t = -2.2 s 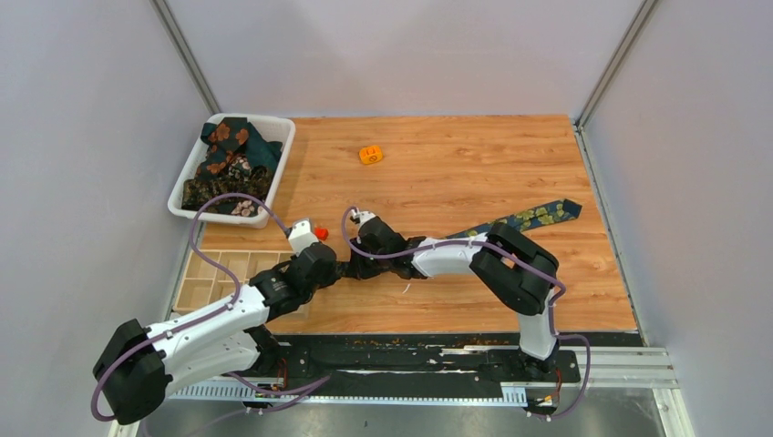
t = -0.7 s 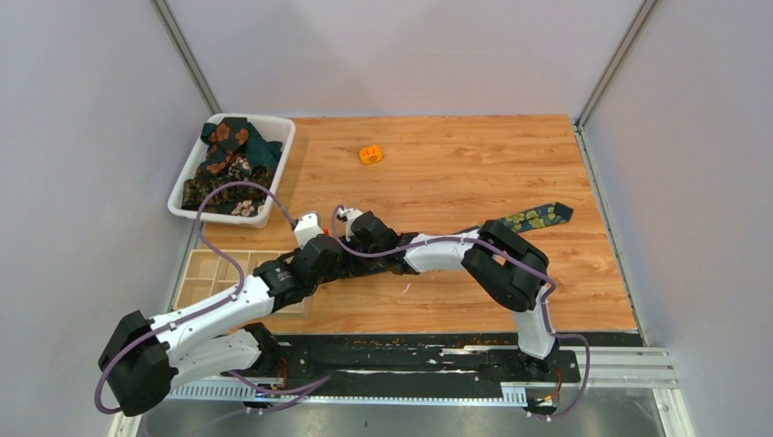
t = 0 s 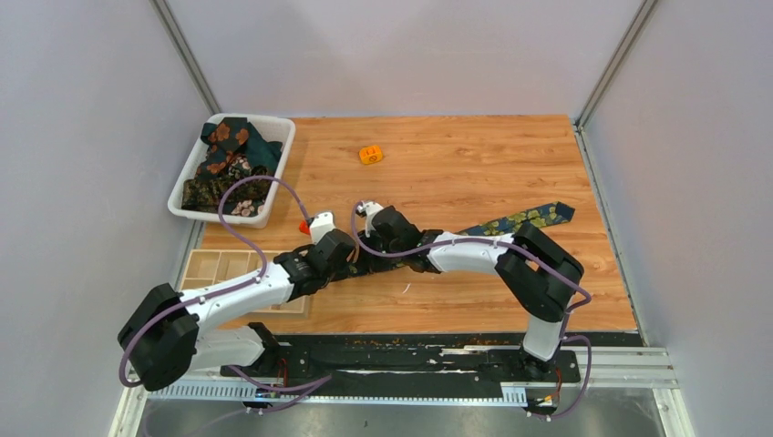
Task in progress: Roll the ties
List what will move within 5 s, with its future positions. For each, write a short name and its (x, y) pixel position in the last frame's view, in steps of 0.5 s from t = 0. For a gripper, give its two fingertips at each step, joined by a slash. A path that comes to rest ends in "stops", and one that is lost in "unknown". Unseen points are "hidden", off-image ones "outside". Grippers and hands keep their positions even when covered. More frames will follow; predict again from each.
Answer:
robot's left gripper: (344, 265)/(344, 265) (350, 266)/(350, 266) (350, 263)/(364, 259) (346, 260)/(360, 255) (341, 258)/(352, 255) (344, 258)/(354, 255) (352, 258)/(358, 256) (353, 261)/(353, 261) (352, 261)/(352, 261) (341, 262)/(352, 259) (324, 263)/(340, 258)
robot's right gripper: (358, 265)/(359, 264) (377, 265)/(378, 265) (380, 269)/(381, 268) (372, 268)/(375, 267) (357, 264)/(363, 261) (359, 263)/(365, 260) (364, 263)/(370, 261) (363, 265)/(369, 263) (357, 265)/(363, 264) stops

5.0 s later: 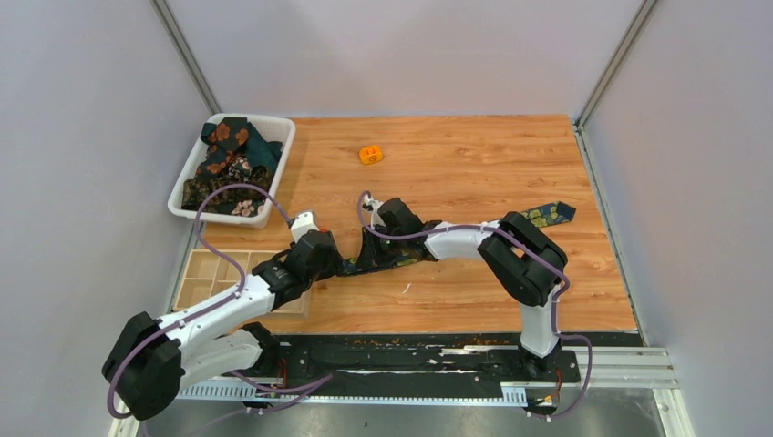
blue tie with yellow flowers: (463, 240) (463, 240) (463, 240) (462, 240) (458, 241) (454, 243) (453, 243) (450, 244) (445, 245) stops
robot's left gripper: (324, 263)/(341, 258) (328, 269)/(340, 265) (334, 267)/(342, 264) (340, 264)/(340, 264) (336, 269)/(336, 269) (333, 271)/(333, 271) (334, 268)/(334, 268) (332, 265)/(332, 265) (329, 265)/(329, 265) (331, 261)/(331, 261) (334, 260)/(334, 260)
robot's right gripper: (358, 265)/(359, 265) (358, 266)/(360, 265) (358, 266)/(360, 265) (356, 265)/(361, 264) (347, 257)/(349, 257) (350, 267)/(351, 266) (349, 267)/(349, 266) (342, 269)/(343, 268) (337, 271)/(338, 271) stops

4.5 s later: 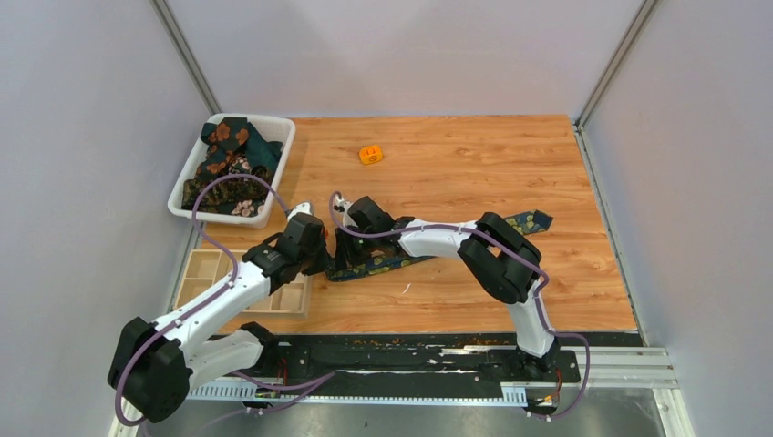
robot's left gripper: (331, 261)/(331, 261) (335, 260)/(335, 260) (341, 259)/(341, 259) (346, 260)/(346, 260) (352, 262)/(352, 262) (348, 264)/(358, 262) (354, 264)/(354, 264) (352, 267)/(352, 267) (351, 267)/(354, 266) (331, 265)/(341, 263) (329, 271)/(338, 268)
robot's right gripper: (334, 269)/(335, 268) (335, 271)/(336, 271) (340, 271)/(341, 270) (350, 270)/(352, 270) (354, 264)/(356, 263) (360, 261)/(364, 259) (355, 262)/(362, 260) (355, 267)/(362, 265) stops

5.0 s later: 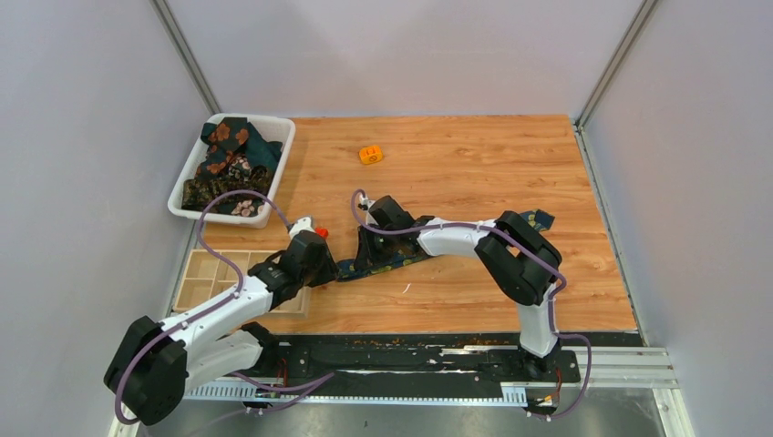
robot's left gripper: (329, 272)/(338, 269) (328, 274)/(340, 270) (326, 275)/(340, 268) (336, 272)/(341, 269) (338, 270)/(338, 270) (333, 274)/(333, 274) (331, 274)/(331, 274) (332, 270)/(332, 270) (337, 269)/(337, 269) (342, 268)/(342, 268) (351, 266)/(351, 266)

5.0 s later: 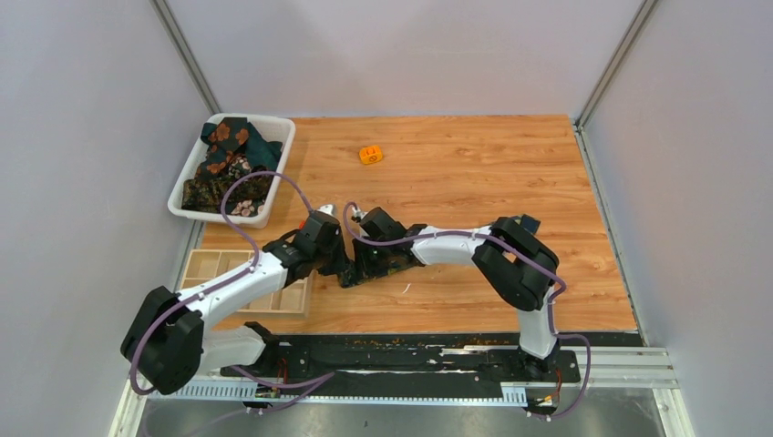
robot's right gripper: (354, 279)/(355, 278) (362, 266)/(364, 266) (365, 264)/(371, 263) (366, 264)/(373, 262) (364, 264)/(372, 262) (359, 266)/(369, 263) (358, 272)/(368, 269) (360, 273)/(363, 272) (359, 272)/(361, 271) (354, 271)/(367, 268) (352, 266)/(361, 264)

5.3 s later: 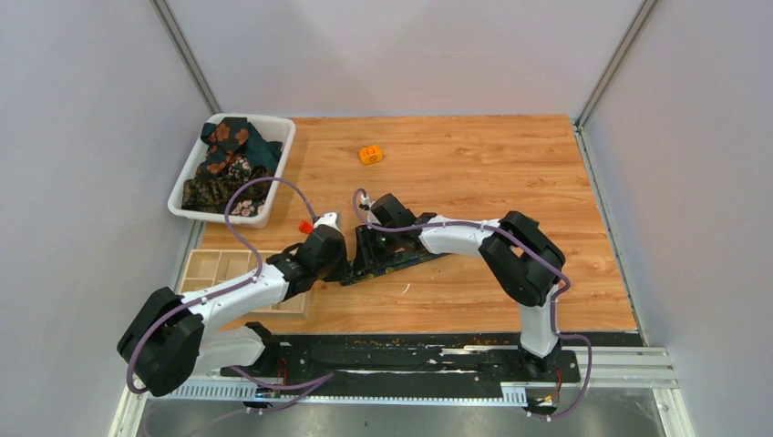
robot's left gripper: (352, 269)/(352, 269) (334, 264)/(355, 261) (329, 276)/(346, 270) (335, 275)/(349, 269) (345, 271)/(352, 268) (349, 269)/(349, 269) (340, 271)/(340, 271) stops

